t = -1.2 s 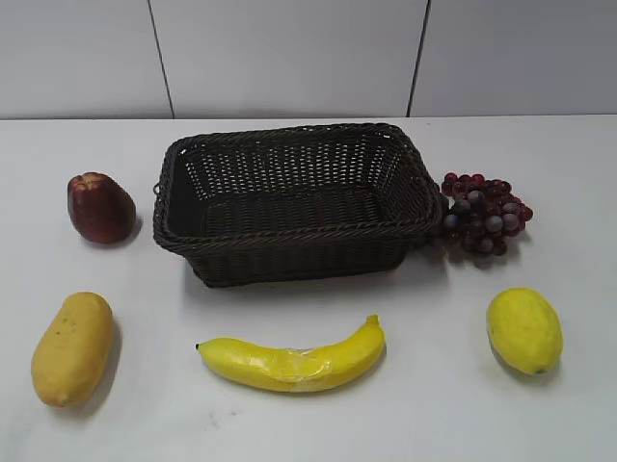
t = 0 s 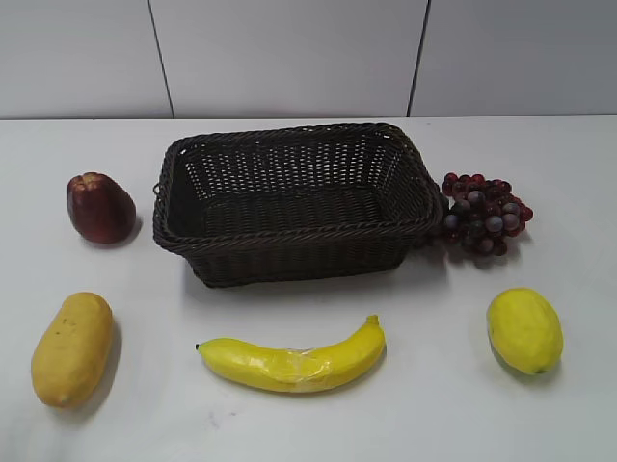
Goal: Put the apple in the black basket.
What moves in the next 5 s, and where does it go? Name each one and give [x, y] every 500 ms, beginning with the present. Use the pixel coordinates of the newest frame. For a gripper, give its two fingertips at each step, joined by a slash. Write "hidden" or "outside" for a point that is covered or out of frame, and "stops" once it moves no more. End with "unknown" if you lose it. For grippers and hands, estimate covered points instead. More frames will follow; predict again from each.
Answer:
dark red apple: [101, 208] [101, 208] [101, 208] [101, 208] [96, 153] [153, 105] [277, 159] [286, 209] stops
robot's left gripper: outside outside/[34, 114] [63, 163]/[116, 168] [79, 188]/[129, 195] [73, 175]/[119, 181] [128, 21]/[179, 31] [273, 142]/[315, 160] [275, 187]/[318, 208] [266, 79]/[316, 103] outside outside

